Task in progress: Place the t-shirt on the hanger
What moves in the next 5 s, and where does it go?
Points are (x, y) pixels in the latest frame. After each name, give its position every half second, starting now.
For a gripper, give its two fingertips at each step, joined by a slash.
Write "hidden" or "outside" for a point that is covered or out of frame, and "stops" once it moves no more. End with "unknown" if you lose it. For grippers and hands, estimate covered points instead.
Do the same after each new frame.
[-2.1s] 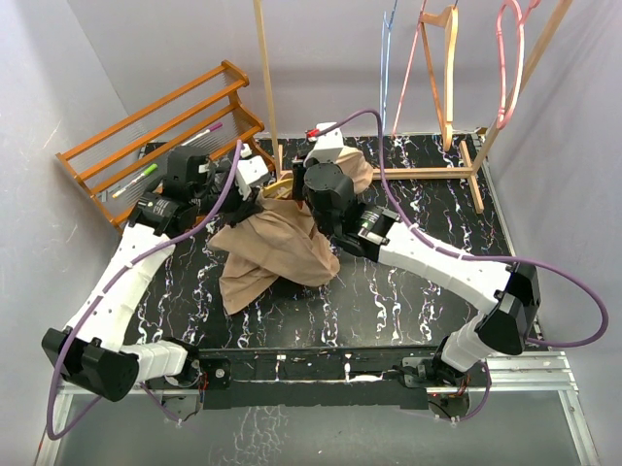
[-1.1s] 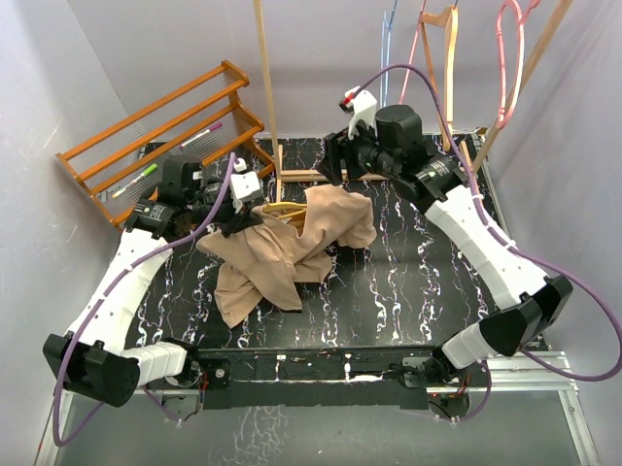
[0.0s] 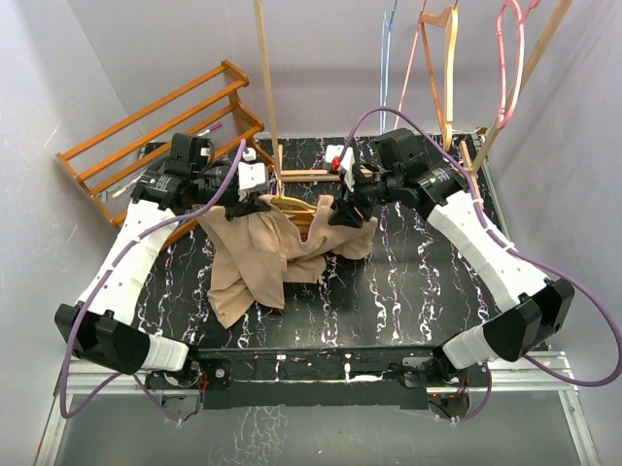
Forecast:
tan t-shirt: (278, 249) (280, 248) (272, 242) (268, 237) (265, 233) stops
yellow hanger: (291, 209) (294, 205) (299, 199) (300, 192) (301, 188) (300, 186) (299, 185) (298, 184) stops
robot's left gripper: (271, 204)/(271, 208) (277, 198)/(277, 202) (280, 189)/(281, 193) (285, 180)/(285, 184) (288, 177)/(288, 180) (286, 181)/(286, 184) (276, 157)/(287, 185) (269, 203)/(285, 227) (283, 217)/(304, 231) (286, 222)/(307, 233) (297, 228)/(308, 234)
robot's right gripper: (328, 221)/(330, 208) (337, 215)/(339, 212) (337, 222)/(341, 210) (342, 215)/(343, 212) (333, 217)/(339, 201) (328, 211)/(329, 207) (341, 214)/(342, 211) (347, 214)/(349, 211) stops

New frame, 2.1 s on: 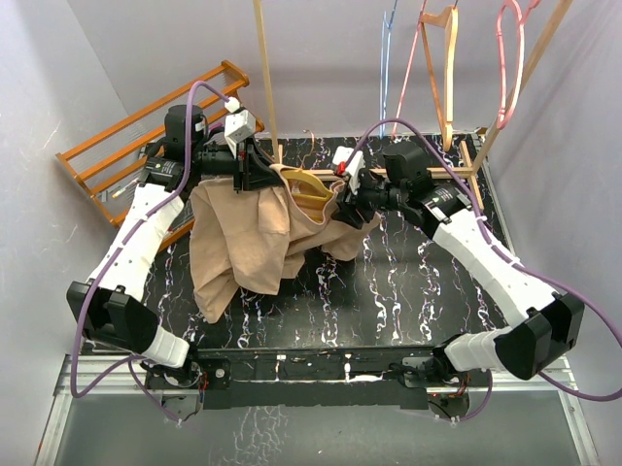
yellow hanger: (300, 187) (299, 186) (298, 185) (297, 184) (296, 182) (295, 181) (294, 180) (293, 179) stops
robot's left gripper: (288, 178)/(288, 181) (286, 182)/(286, 185) (272, 156)/(285, 184) (271, 207)/(288, 229) (286, 217)/(307, 231) (288, 224)/(309, 234) (300, 229)/(306, 232) (282, 216)/(284, 217) (246, 200)/(248, 201) (230, 179)/(232, 180) (212, 177)/(234, 190)
robot's right gripper: (331, 216)/(337, 200) (328, 213)/(329, 209) (344, 217)/(345, 213) (347, 214)/(349, 210) (349, 211)/(351, 208) (350, 210)/(352, 207) (351, 210)/(353, 207) (354, 212)/(356, 209) (355, 218)/(357, 215) (359, 219)/(361, 216) (358, 213)/(360, 210)

